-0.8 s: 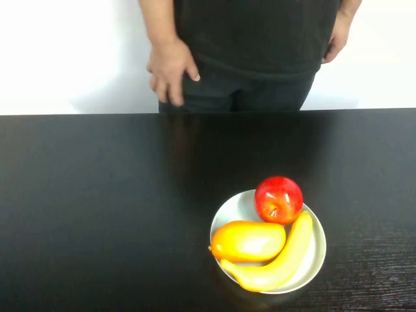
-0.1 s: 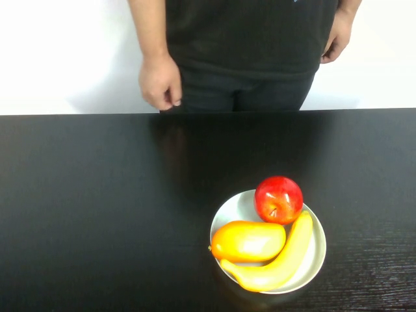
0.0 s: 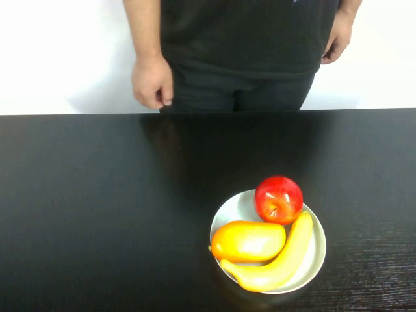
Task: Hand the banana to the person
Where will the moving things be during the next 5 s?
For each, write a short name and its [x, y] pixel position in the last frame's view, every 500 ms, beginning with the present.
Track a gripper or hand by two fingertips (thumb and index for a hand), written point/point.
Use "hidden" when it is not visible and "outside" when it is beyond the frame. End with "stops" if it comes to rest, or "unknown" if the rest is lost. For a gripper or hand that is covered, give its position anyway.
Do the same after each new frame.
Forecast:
yellow banana: [281, 264] [281, 264] [281, 264] [281, 264] [281, 264] [281, 264] [281, 264] [280, 265] [284, 265] [322, 246] [384, 185]
red apple: [278, 200] [278, 200] [278, 200] [278, 200] [278, 200] [278, 200] [277, 200] [273, 200] [264, 202] [257, 203] [257, 203]
orange mango: [248, 241] [248, 241] [248, 241] [248, 241] [248, 241] [248, 241] [246, 240] [238, 235] [236, 237] [237, 242] [237, 242]
human hand on the left: [168, 103]/[159, 107] [153, 91]/[148, 94] [157, 96]/[151, 99] [156, 95]/[150, 99] [155, 94]/[149, 99] [153, 94]/[147, 98] [156, 94]/[150, 99] [160, 94]/[151, 99] [163, 95]/[154, 101] [169, 113]/[178, 122] [184, 150]/[229, 164]
human hand on the right: [324, 56]/[322, 63] [324, 62]/[324, 69] [320, 55]/[319, 61] [319, 58]/[317, 65] [317, 61]/[316, 68] [315, 63]/[314, 70] [315, 63]/[314, 69] [317, 60]/[315, 67] [319, 59]/[318, 65] [322, 57]/[322, 64] [328, 51]/[330, 58]
robot's right gripper: outside outside outside outside outside [302, 248]/[333, 252] [289, 239]/[319, 246] [286, 246]/[315, 253] [300, 250]/[303, 250] [327, 224]/[327, 224] outside

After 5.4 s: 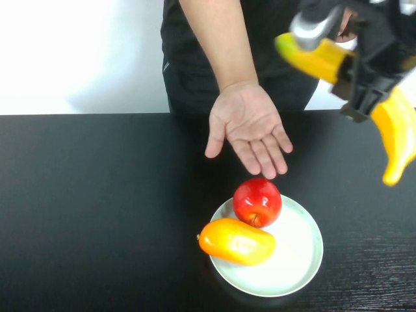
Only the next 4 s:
yellow banana: [363, 90] [263, 92] [250, 112] [244, 120] [235, 121] [233, 121] [232, 121] [229, 120] [229, 123]
human hand on the left: [209, 155]/[255, 173] [210, 150]/[256, 164] [193, 141]/[236, 154] [186, 131]/[227, 150] [181, 128]/[219, 137] [178, 131]/[218, 131] [176, 132]/[217, 131] [174, 130]/[214, 130] [173, 133]/[214, 133]
human hand on the right: [337, 35]/[339, 40] [331, 38]/[333, 44] outside [324, 45]/[326, 51] [326, 47]/[328, 53] [327, 47]/[329, 54] [328, 46]/[329, 53] stops
robot's right gripper: [393, 75]/[393, 75] [272, 79]/[272, 79] [252, 93]/[252, 93] [259, 106]/[256, 59] [304, 48]/[311, 37] [389, 19]/[389, 19] outside outside outside

